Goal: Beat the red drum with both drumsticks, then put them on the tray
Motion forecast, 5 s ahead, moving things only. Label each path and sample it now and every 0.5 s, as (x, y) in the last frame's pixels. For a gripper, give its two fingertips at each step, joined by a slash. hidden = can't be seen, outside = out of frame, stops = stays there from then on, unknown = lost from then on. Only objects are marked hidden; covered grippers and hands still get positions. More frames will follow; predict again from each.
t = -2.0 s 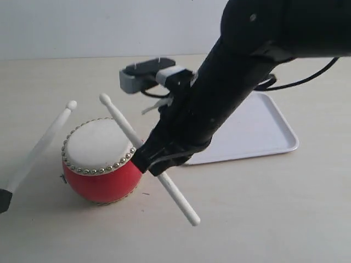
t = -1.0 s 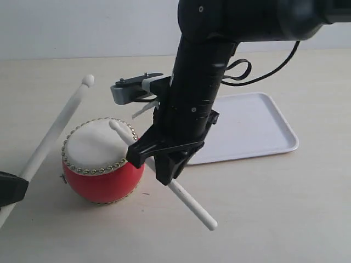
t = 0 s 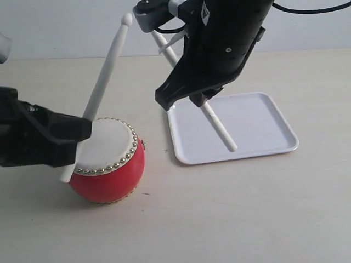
white drumstick: (96, 100) (154, 72) (186, 70) (199, 79) (197, 94) (197, 113) (198, 116) (200, 128) (201, 134) stops
white drumstick: (191, 87) (209, 83) (224, 75) (230, 82) (226, 101) (226, 118) (227, 117) (226, 118) (222, 122) stops
robot's left gripper: (82, 122)/(92, 126) (146, 96)/(155, 100) (185, 88)/(194, 92) (188, 94)/(196, 97) (194, 107)/(202, 109) (194, 123)/(201, 126) (196, 125)/(203, 127) (195, 133)/(203, 136) (191, 126)/(210, 134) (202, 76)/(209, 78) outside
robot's right gripper: (196, 101)/(204, 95) (212, 97)/(220, 91) (220, 78)/(228, 73) (228, 91)/(235, 87) (225, 105)/(231, 101) (221, 119)/(226, 115) (222, 119)/(227, 115) (220, 129)/(226, 124) (230, 127)/(237, 121) (234, 77)/(237, 75) (252, 16)/(252, 15)

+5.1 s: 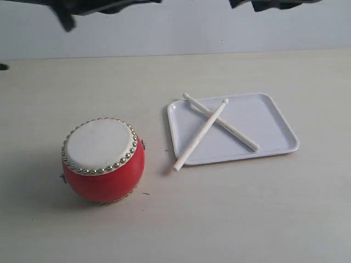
robot's right gripper: outside outside outside outside (341, 131)/(341, 131) (329, 151)/(329, 150) (322, 167)/(322, 167) stops

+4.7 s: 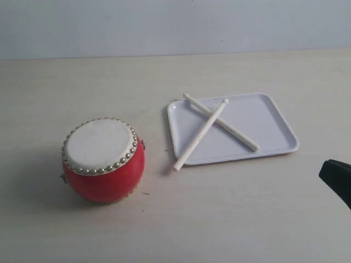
robot's right gripper: (322, 167)/(322, 167) (322, 168)/(322, 167) (322, 168)/(322, 167) (322, 168)/(322, 167) (322, 168)/(322, 167) (322, 168)/(322, 167) (322, 168)/(322, 167) (322, 168)/(322, 167) (326, 174)/(326, 174) (341, 164)/(342, 164) (342, 180)/(342, 179)

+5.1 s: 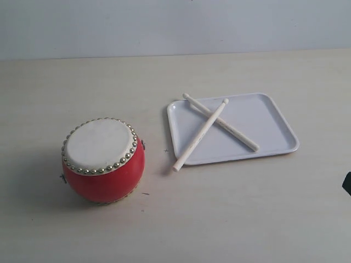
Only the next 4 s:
robot's right gripper: (345, 176)/(346, 176) outside outside stops

